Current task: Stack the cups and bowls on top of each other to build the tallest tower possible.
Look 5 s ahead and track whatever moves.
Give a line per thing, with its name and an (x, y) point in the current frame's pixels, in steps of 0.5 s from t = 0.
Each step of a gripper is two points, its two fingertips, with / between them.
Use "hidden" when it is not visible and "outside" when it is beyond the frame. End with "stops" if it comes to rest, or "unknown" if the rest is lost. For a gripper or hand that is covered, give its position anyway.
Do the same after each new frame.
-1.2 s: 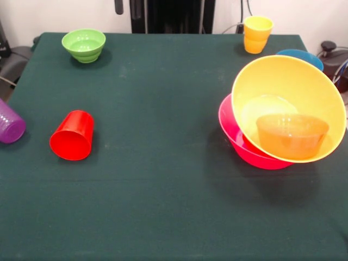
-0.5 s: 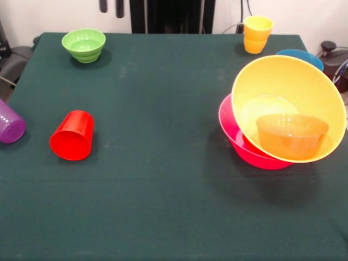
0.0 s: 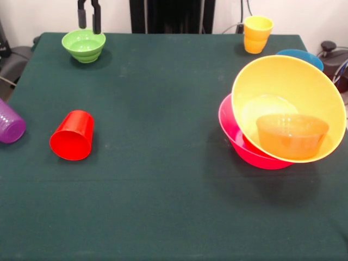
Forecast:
gripper: (96, 32)/(86, 28) (101, 45)/(91, 41) (104, 47)/(94, 43) (106, 48)/(96, 44) (110, 50)/(100, 45) (115, 51)/(105, 46) (118, 51)/(108, 47) (109, 48)/(99, 44) (97, 44)/(87, 39) (105, 48)/(96, 43) (116, 49)/(106, 45)

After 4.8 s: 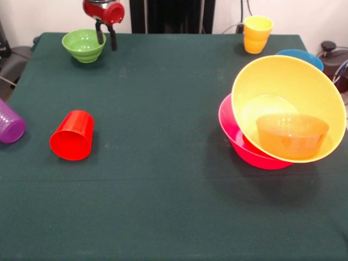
green bowl: (84, 46) (88, 47) (87, 48) (82, 49) (78, 47) (77, 42) (72, 45) (69, 46) (60, 42) (61, 25) (67, 9)
gripper: (114, 49)/(104, 45) (117, 49)/(107, 44) (112, 48)/(103, 43) (105, 50)/(96, 45) (102, 52)/(92, 47) (92, 52)/(90, 51) (91, 52)/(89, 50) (83, 49)/(82, 49) (72, 36)/(72, 36) (75, 18)/(75, 18) outside

